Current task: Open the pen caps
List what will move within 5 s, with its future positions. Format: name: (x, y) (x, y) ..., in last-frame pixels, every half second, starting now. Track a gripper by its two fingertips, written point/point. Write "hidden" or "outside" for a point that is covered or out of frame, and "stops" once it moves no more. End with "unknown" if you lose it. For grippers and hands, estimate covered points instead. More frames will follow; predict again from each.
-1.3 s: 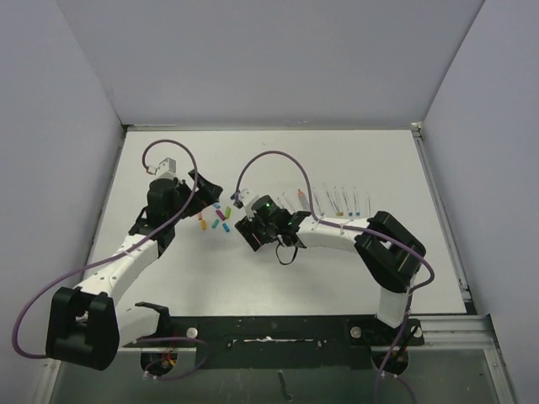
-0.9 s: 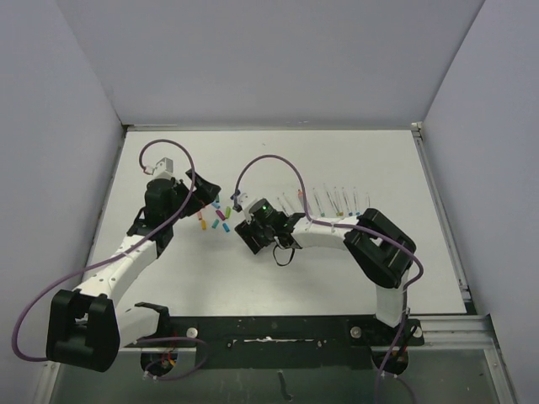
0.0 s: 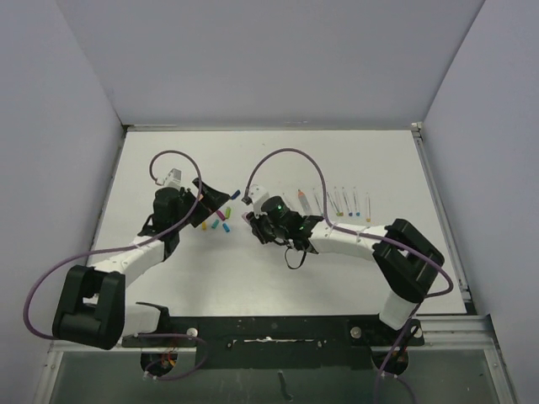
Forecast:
pink highlighter body: (256, 226) (255, 221) (264, 214) (265, 214) (264, 215) hidden hidden (275, 230) hidden hidden hidden
light purple highlighter cap: (246, 217) (245, 211) (253, 205) (254, 206) (253, 206) hidden hidden (221, 175) (220, 183) (223, 184) hidden
robot's left gripper: (214, 208)/(229, 196) (239, 206)/(250, 197) (248, 201)/(254, 197) (254, 199)/(257, 197) (258, 198)/(259, 197) (261, 197)/(262, 196) (262, 194)/(264, 193) (223, 167)/(226, 166) (221, 179)/(223, 178) (222, 182)/(225, 181) (224, 181)/(227, 180)
robot's right gripper: (254, 231)/(258, 228) (250, 222)/(253, 219) (256, 213)/(260, 210) (254, 216)/(258, 213) (251, 218)/(262, 210) (254, 216)/(258, 213) (256, 214)/(260, 211) (268, 234)/(272, 231) (265, 231)/(270, 228) (260, 227)/(265, 224) (259, 226)/(263, 223)

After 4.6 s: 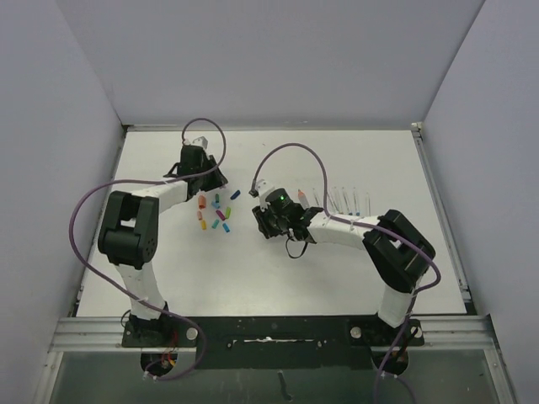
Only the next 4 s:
robot's left gripper: (223, 181)/(226, 180) (225, 180)/(228, 180) (223, 182)/(227, 180) (215, 182)/(227, 178) (195, 168)/(218, 159) (181, 195)/(205, 187) (169, 222)/(192, 213) (165, 233)/(189, 223) (165, 234)/(189, 224)
robot's right gripper: (260, 228)/(264, 225) (259, 225)/(263, 222) (257, 220)/(261, 217) (254, 220)/(260, 216) (249, 224)/(264, 214) (255, 227)/(278, 211) (265, 281)/(287, 259) (265, 293)/(287, 272) (265, 292)/(288, 272)

